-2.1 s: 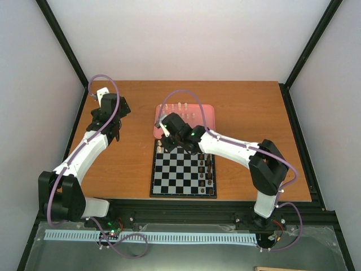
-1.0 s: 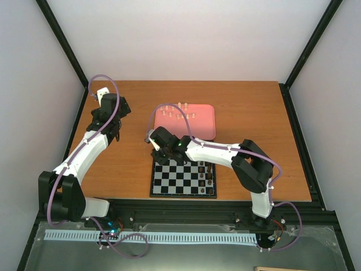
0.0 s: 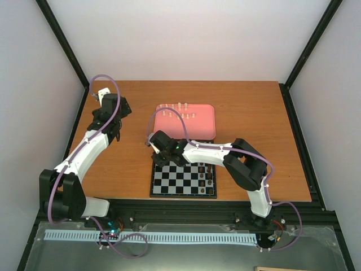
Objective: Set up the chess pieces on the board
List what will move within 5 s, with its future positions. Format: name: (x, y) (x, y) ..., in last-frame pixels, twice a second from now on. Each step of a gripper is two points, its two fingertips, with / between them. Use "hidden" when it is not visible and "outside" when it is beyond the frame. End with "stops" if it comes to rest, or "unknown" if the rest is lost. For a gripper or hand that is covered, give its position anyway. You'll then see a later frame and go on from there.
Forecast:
robot's right gripper: (156, 156)/(157, 154) (156, 154)/(157, 153) (156, 154)/(158, 152) (156, 154)/(159, 152) (154, 157)/(159, 152) (156, 148)/(164, 141) (186, 111)/(194, 108) (191, 118)/(196, 116) (191, 115)/(196, 114) (194, 115)/(196, 114) (196, 116)/(198, 116)

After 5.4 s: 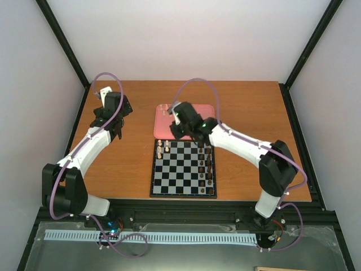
robot's right gripper: (175, 124)/(177, 123) (169, 150)/(170, 149) (166, 155)/(168, 154) (164, 155)/(166, 154) (165, 155)/(166, 154) (166, 156)/(167, 155) (164, 156)/(167, 154) (165, 155)/(172, 150) (182, 131)/(193, 127) (187, 115)/(196, 112) (184, 110)/(193, 107)

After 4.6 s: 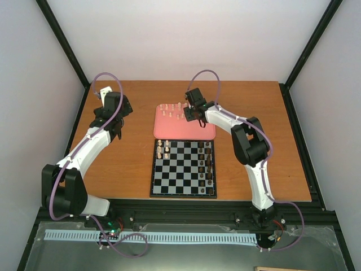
robot's right gripper: (187, 114)/(196, 111) (184, 108)/(193, 106) (184, 106)/(192, 104) (182, 101)/(191, 98) (177, 86)/(185, 84) (180, 95)/(189, 93) (182, 105)/(190, 103) (183, 106)/(191, 104) (185, 105)/(190, 104) (185, 104)/(187, 103) (189, 99)/(191, 98)

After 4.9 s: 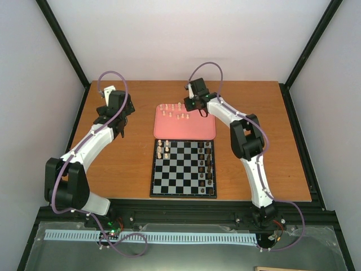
robot's right gripper: (188, 104)/(190, 103) (186, 99)/(188, 98) (165, 134)/(167, 132) (158, 156)/(160, 154) (155, 159)/(157, 157) (156, 159)/(158, 157) (157, 158)/(159, 156) (157, 157)/(159, 156) (156, 158)/(159, 155) (155, 161)/(162, 155) (161, 134)/(172, 126)

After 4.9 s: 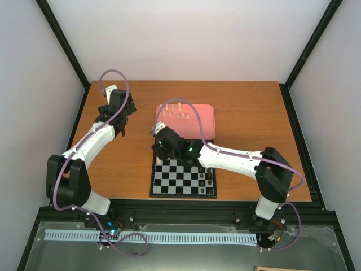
robot's right gripper: (155, 145)/(166, 137) (175, 103)/(186, 99) (176, 99)/(186, 96) (184, 113)/(194, 110) (185, 109)/(193, 106) (186, 110)/(193, 108) (186, 115)/(193, 113) (187, 114)/(191, 113) (190, 116)/(192, 115) (167, 135)/(169, 134) (167, 159)/(168, 158)

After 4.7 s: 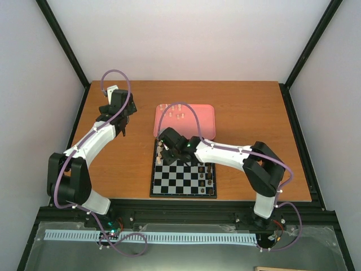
robot's right gripper: (166, 151)/(167, 150) (167, 162)/(169, 160) (163, 160)/(165, 159) (163, 160)/(165, 159) (164, 161)/(165, 159) (163, 159)/(165, 158) (163, 159)/(164, 158) (162, 160)/(166, 157) (162, 160)/(168, 156) (168, 145)/(179, 139) (178, 108)/(190, 105)

